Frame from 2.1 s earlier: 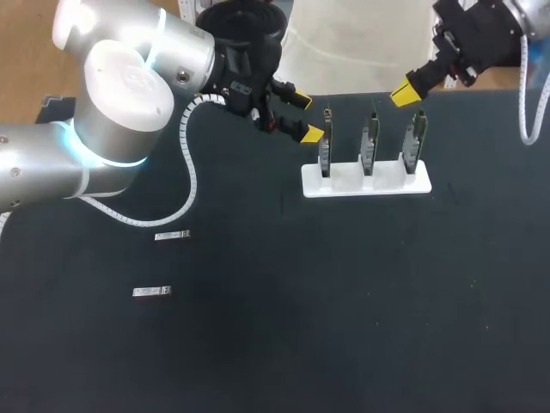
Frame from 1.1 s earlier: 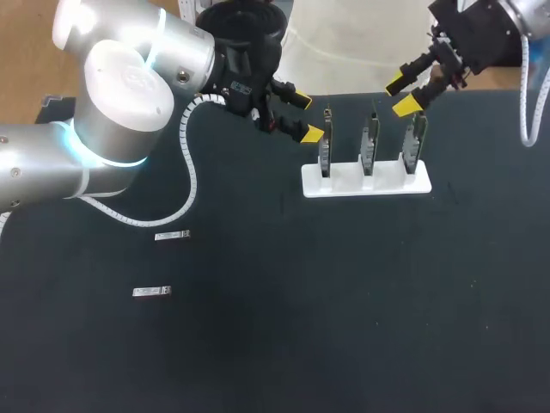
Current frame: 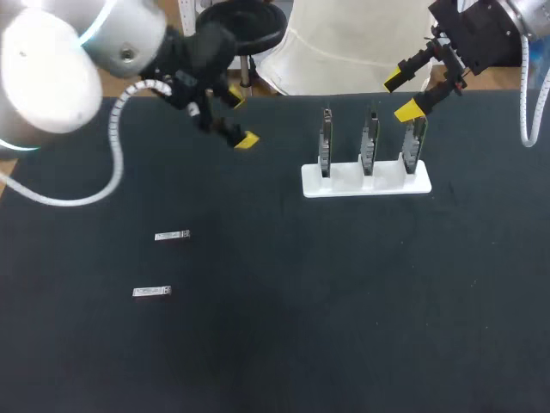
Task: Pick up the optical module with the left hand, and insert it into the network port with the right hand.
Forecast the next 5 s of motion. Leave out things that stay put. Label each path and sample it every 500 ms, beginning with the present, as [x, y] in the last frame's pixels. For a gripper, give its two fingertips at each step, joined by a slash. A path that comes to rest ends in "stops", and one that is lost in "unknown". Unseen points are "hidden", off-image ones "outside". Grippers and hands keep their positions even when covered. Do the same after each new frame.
robot's left gripper: [239, 104]/[253, 141] [178, 148]/[194, 182] [177, 181]/[185, 216] [178, 174]/[188, 209] [178, 176]/[185, 216] [161, 200]/[167, 241] [165, 206]/[168, 245] [161, 216]/[163, 257] [163, 217]/[165, 257] [160, 221]/[163, 260] [162, 225]/[164, 257]

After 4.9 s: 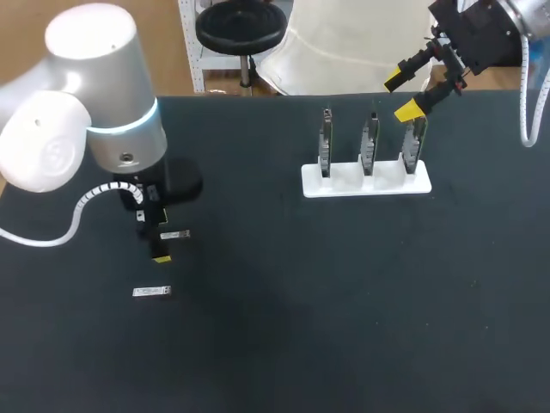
small silver optical module: [173, 235] [173, 237] [179, 207] [190, 181] [195, 170] [192, 169] [191, 174] [225, 133] [260, 98] [285, 87] [289, 85]
robot's left gripper: [161, 223]/[164, 259] [161, 237]/[161, 244] [168, 214]/[168, 219] [182, 181]/[182, 186] [182, 171]/[182, 177] [183, 164]/[184, 170] [176, 180]/[177, 185] [216, 133]/[217, 139] [252, 104]/[252, 109] [278, 91]/[278, 96] [280, 91]/[280, 96]

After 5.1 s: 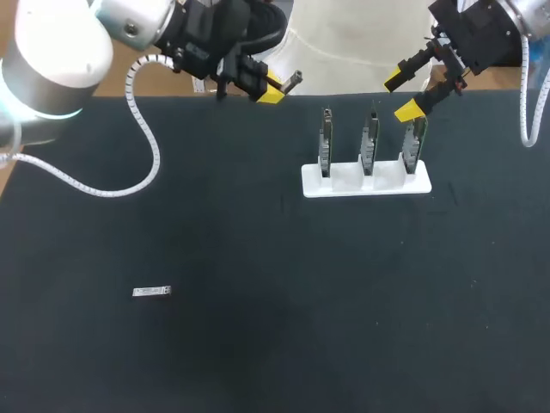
small silver optical module: [290, 84] [308, 65] [337, 58] [359, 59] [370, 71] [381, 68] [380, 73] [379, 77] stops
robot's left gripper: [280, 90]/[280, 96] [300, 71]/[300, 77] [336, 62]/[337, 68] [353, 71]/[353, 76] [365, 81]/[366, 85] [375, 79]/[376, 83] [376, 85]/[377, 89] [374, 91]/[375, 94] stops
robot's right gripper: [398, 115]/[387, 88] [398, 115]/[387, 88] [398, 115]/[387, 88] [398, 115]/[387, 88] [398, 115]/[387, 88] [398, 115]/[387, 88] [398, 115]/[387, 88] [398, 115]/[387, 88] [398, 115]/[387, 88] [403, 110]/[395, 82] [410, 93]/[399, 64]

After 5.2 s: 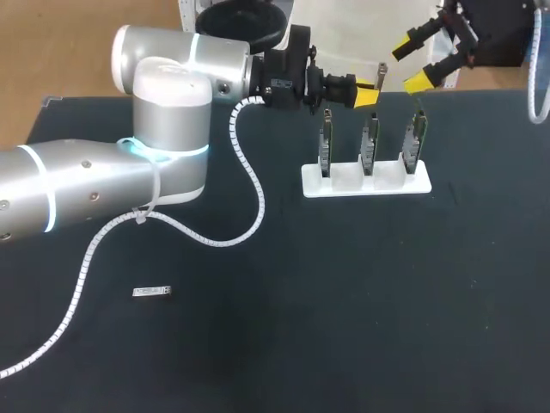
robot's left gripper: [375, 91]/[376, 95] [375, 91]/[376, 95] [375, 91]/[376, 95] [375, 91]/[376, 95] [374, 89]/[376, 97] [372, 80]/[377, 109] [367, 77]/[374, 107] [358, 84]/[368, 114] [357, 93]/[366, 122] stops
robot's right gripper: [405, 87]/[394, 57] [393, 88]/[381, 58] [388, 86]/[375, 56] [383, 80]/[374, 61] [379, 72]/[377, 68] [379, 71]/[377, 67] [380, 71]/[378, 66] [381, 70]/[379, 65] [381, 70]/[379, 65] [381, 71]/[379, 66] [383, 78]/[381, 73]

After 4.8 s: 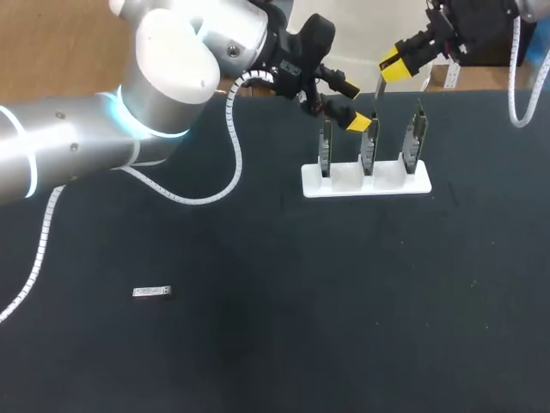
small silver optical module: [382, 84] [380, 94] [376, 96] stops
robot's right gripper: [383, 75]/[381, 70] [381, 84]/[379, 79] [377, 87]/[376, 83] [376, 91]/[374, 86] [375, 92]/[373, 87] [377, 91]/[375, 86] [377, 94]/[375, 89] [377, 92]/[375, 87] [376, 94]/[374, 89] [377, 93]/[375, 88] [378, 89]/[376, 84]

